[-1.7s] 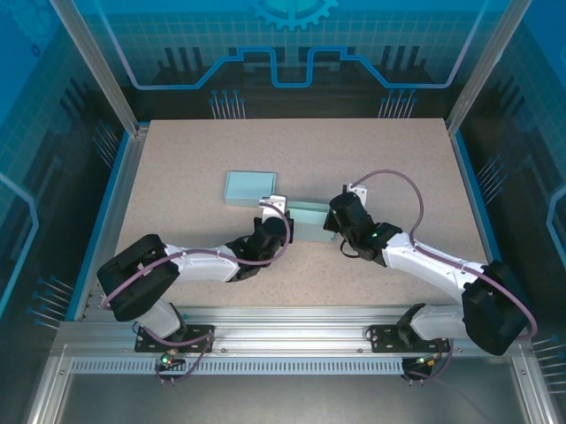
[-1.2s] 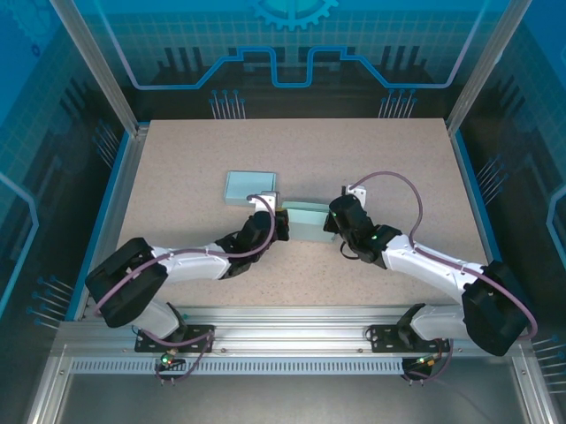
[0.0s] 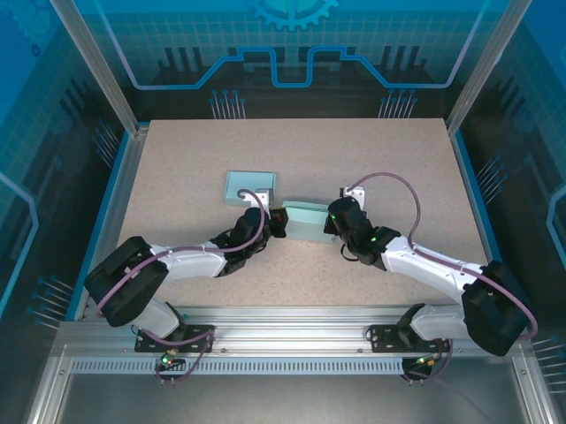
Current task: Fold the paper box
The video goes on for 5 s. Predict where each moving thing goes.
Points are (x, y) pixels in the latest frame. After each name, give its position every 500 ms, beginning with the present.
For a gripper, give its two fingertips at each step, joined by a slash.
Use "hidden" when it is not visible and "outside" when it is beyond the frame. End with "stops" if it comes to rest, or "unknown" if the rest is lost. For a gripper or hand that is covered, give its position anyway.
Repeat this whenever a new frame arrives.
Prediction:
light blue paper box: (308, 221) (307, 222) (304, 224) (299, 225) (297, 225) (297, 225) (296, 226) (296, 225) (297, 224) (298, 227) (300, 230)
robot's left gripper: (284, 211)/(284, 211) (284, 213)/(284, 213) (278, 217)/(300, 219) (265, 220)/(290, 218) (270, 224)/(284, 221) (270, 226)/(292, 221) (265, 214)/(288, 208) (267, 216)/(282, 211) (271, 212)/(280, 208) (272, 213)/(280, 208) (277, 215)/(285, 212)
robot's right gripper: (336, 212)/(337, 212) (335, 216)/(336, 216) (332, 217)/(332, 217) (327, 218)/(327, 218) (325, 218)/(326, 218) (324, 219)/(325, 219) (322, 219)/(322, 219) (321, 219)/(321, 219) (322, 220)/(323, 220) (320, 227)/(333, 226) (309, 236)/(331, 234)

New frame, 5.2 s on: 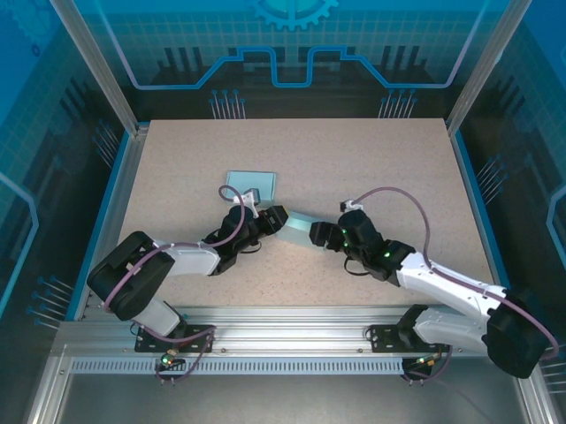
light blue paper box: (302, 231) (303, 231) (304, 231) (303, 230) (303, 229) (302, 229) (302, 231) (302, 230) (302, 231) (306, 240) (305, 245)
robot's left gripper: (277, 215)/(286, 212) (279, 216)/(287, 212) (279, 216)/(288, 213) (279, 216)/(287, 213) (278, 216)/(286, 212) (275, 218)/(284, 214) (275, 220)/(282, 216) (277, 219)/(280, 217) (276, 218)/(278, 216) (281, 226)/(283, 225) (281, 226)/(283, 225)
robot's right gripper: (315, 227)/(339, 230) (322, 221)/(338, 229) (328, 222)/(337, 229) (330, 224)/(335, 228) (329, 223)/(333, 226) (329, 224)/(333, 227) (330, 227)/(335, 230) (329, 226)/(334, 229) (328, 225)/(336, 228) (333, 238)/(348, 240) (327, 244)/(345, 246)

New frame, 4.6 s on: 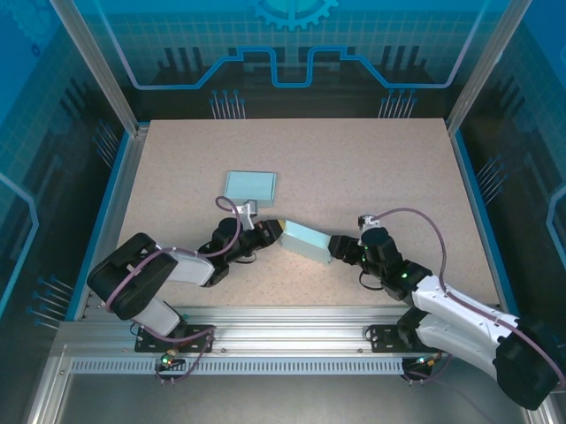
light blue paper box: (307, 242) (304, 246) (304, 249) (303, 253) (303, 252) (305, 233) (308, 214) (309, 206) stops
robot's left gripper: (281, 226)/(284, 225) (281, 226)/(283, 226) (277, 226)/(279, 225) (275, 230)/(280, 228) (262, 238)/(271, 236) (238, 226)/(251, 223) (217, 224)/(232, 222) (212, 222)/(231, 220) (202, 219)/(234, 216) (200, 214)/(233, 212) (183, 202)/(217, 198)
robot's right gripper: (332, 239)/(348, 242) (326, 245)/(344, 248) (316, 255)/(339, 249) (297, 254)/(321, 237) (291, 262)/(307, 246) (304, 240)/(312, 229) (298, 218)/(304, 206) (298, 232)/(313, 210) (303, 248)/(312, 244) (314, 238)/(320, 237) (326, 214)/(339, 213)

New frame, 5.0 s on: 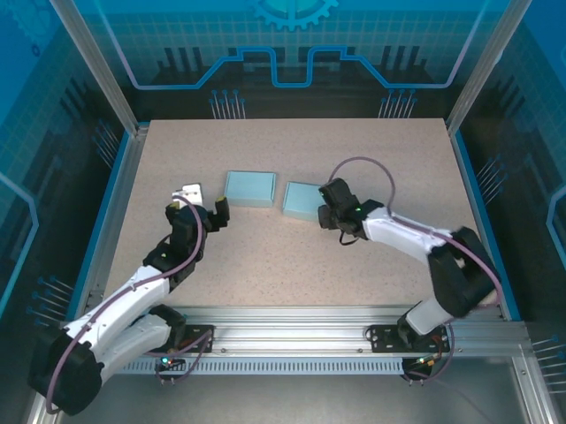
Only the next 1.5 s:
robot's left gripper: (183, 202)/(217, 198) (174, 208)/(207, 206) (186, 205)/(216, 206) (186, 194)/(215, 195)
robot's right gripper: (326, 214)/(339, 213) (369, 203)/(403, 203) (377, 203)/(411, 201) (365, 205)/(395, 200)

